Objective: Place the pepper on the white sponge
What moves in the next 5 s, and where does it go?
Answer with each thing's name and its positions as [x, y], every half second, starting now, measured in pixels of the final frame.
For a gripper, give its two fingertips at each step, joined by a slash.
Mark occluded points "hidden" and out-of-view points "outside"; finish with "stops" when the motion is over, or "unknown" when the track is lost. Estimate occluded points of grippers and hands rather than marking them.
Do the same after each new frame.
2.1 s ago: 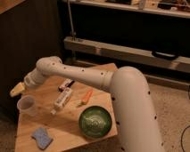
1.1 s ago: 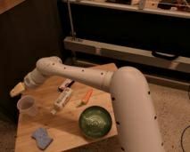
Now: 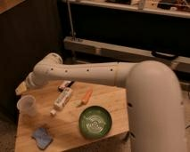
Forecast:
robot's right gripper: [37, 88]/[15, 94] [49, 87]/[26, 90] [67, 84]/[45, 83] [81, 87]/[61, 83] [95, 92]/[75, 88] [96, 85]/[78, 81] [96, 91]/[80, 87] [95, 95]/[79, 91] [94, 98]/[79, 93] [93, 98]/[78, 94] [92, 99]/[77, 95]

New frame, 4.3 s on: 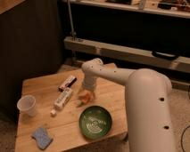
orange toy carrot: [86, 98] [86, 98] [84, 98] [82, 98] [78, 97] [62, 96] [46, 109] [35, 122] [41, 125] [47, 129] [45, 132]
robot's right gripper: [93, 98]/[78, 94] [92, 99]/[77, 95] [89, 99]/[78, 96] [85, 97]/[80, 96] [80, 96]/[76, 96] [65, 94]/[60, 95] [46, 105]/[41, 107] [31, 123]/[25, 125] [29, 138]/[22, 141] [42, 131]/[35, 135] [51, 125]/[46, 128]

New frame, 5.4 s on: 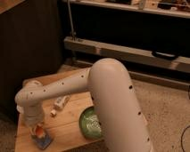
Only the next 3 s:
orange toy carrot: [41, 134] [42, 137] [42, 139] [42, 141] stops
robot's right gripper: [41, 129]/[35, 133] [40, 133]/[34, 137] [40, 135]/[35, 139] [39, 138]/[34, 142] [45, 136]/[30, 146] [48, 133]/[25, 148] [48, 131]/[25, 146]

